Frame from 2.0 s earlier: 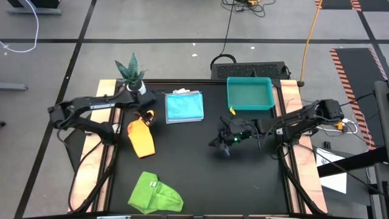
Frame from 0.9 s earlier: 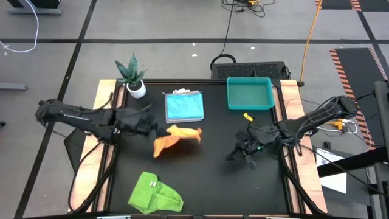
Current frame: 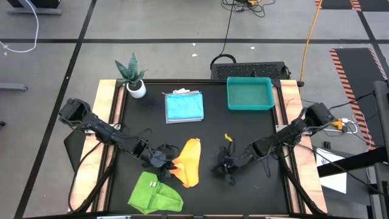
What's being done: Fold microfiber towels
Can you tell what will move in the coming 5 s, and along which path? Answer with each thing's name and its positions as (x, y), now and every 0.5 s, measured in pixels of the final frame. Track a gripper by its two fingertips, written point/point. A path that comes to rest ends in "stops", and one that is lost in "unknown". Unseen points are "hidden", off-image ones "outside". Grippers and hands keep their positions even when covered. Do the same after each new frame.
orange microfiber towel: (188, 163) (183, 167) (182, 167) (182, 167) (182, 167) (183, 165) (188, 150) (188, 148) (187, 147) (191, 149) (203, 145)
left gripper: (176, 169)/(177, 167) (163, 180)/(167, 174) (177, 145)/(182, 136) (182, 146)/(187, 140) (187, 145)/(191, 142) (192, 140)/(194, 138) (189, 130)/(190, 128) (188, 128)/(189, 126) (187, 127)/(188, 125) (185, 126)/(187, 124) (183, 119)/(184, 118)
right gripper: (211, 170)/(217, 176) (200, 139)/(202, 145) (205, 151)/(207, 159) (208, 157)/(208, 164) (211, 161)/(209, 168) (212, 164)/(211, 171) (211, 164)/(210, 170) (205, 160)/(206, 166) (202, 159)/(203, 163) (208, 162)/(209, 164) (229, 153)/(230, 155)

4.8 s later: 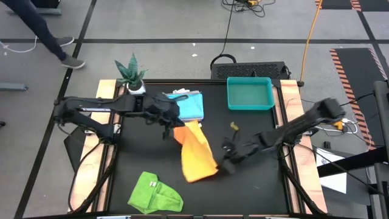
orange microfiber towel: (196, 152) (214, 134) (210, 126) (211, 156) (211, 175) (210, 169) (209, 166) (209, 166) (210, 165) (213, 159) (212, 157)
left gripper: (184, 126)/(185, 124) (181, 109)/(182, 108) (180, 118)/(180, 116) (181, 169)/(181, 168) (184, 177)/(185, 176) (185, 157)/(186, 155) (187, 150)/(188, 147) (191, 159)/(192, 152) (190, 165)/(191, 162) (192, 170)/(194, 167) (196, 156)/(200, 153)
right gripper: (216, 167)/(217, 168) (249, 132)/(250, 134) (252, 126)/(252, 128) (247, 172)/(248, 173) (241, 181)/(242, 183) (237, 158)/(238, 160) (234, 152)/(236, 154) (233, 152)/(236, 160) (228, 158)/(230, 170) (228, 141)/(231, 151) (229, 135)/(231, 144)

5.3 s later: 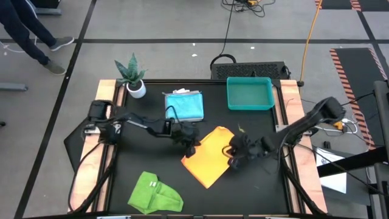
orange microfiber towel: (212, 157) (216, 164) (225, 158) (228, 156) (229, 159) stops
left gripper: (197, 147)/(201, 144) (201, 163)/(203, 161) (212, 157)/(214, 154) (214, 148)/(216, 145) (211, 167)/(214, 164) (204, 167)/(209, 163) (199, 148)/(204, 141) (200, 144)/(205, 137) (202, 148)/(207, 141) stops
right gripper: (226, 151)/(229, 161) (229, 157)/(231, 161) (231, 153)/(232, 155) (227, 168)/(228, 170) (239, 174)/(241, 176) (234, 173)/(237, 175) (225, 170)/(228, 172) (221, 164)/(224, 166) (219, 158)/(221, 160) (216, 144)/(218, 147) (214, 141)/(216, 143)

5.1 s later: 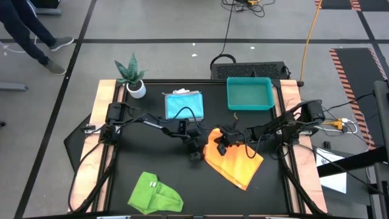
left gripper: (204, 147)/(208, 142) (205, 147)/(208, 142) (204, 147)/(207, 144) (200, 148)/(204, 141) (203, 149)/(206, 145) (205, 150)/(208, 148) stops
right gripper: (214, 140)/(215, 142) (213, 139)/(215, 141) (213, 139)/(215, 141) (213, 139)/(215, 141) (216, 145)/(218, 146) (218, 150)/(220, 152) (227, 168)/(229, 170) (233, 179)/(236, 181) (238, 185)/(242, 188) (242, 187)/(247, 192) (243, 184)/(247, 190)

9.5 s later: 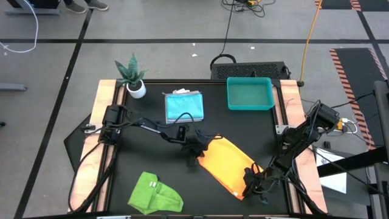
left gripper: (202, 157)/(204, 155) (201, 157)/(203, 155) (200, 157)/(203, 155) (199, 157)/(202, 155) (199, 156)/(202, 155) (199, 155)/(202, 154) (200, 153)/(204, 151) (205, 146)/(212, 142) (213, 140)/(219, 137) (211, 134)/(217, 129) (212, 133)/(218, 129)
right gripper: (243, 194)/(245, 197) (242, 194)/(244, 197) (241, 194)/(243, 197) (240, 195)/(242, 198) (239, 199)/(242, 201) (241, 194)/(244, 196) (246, 181)/(248, 183) (248, 179)/(250, 180) (251, 175)/(253, 176) stops

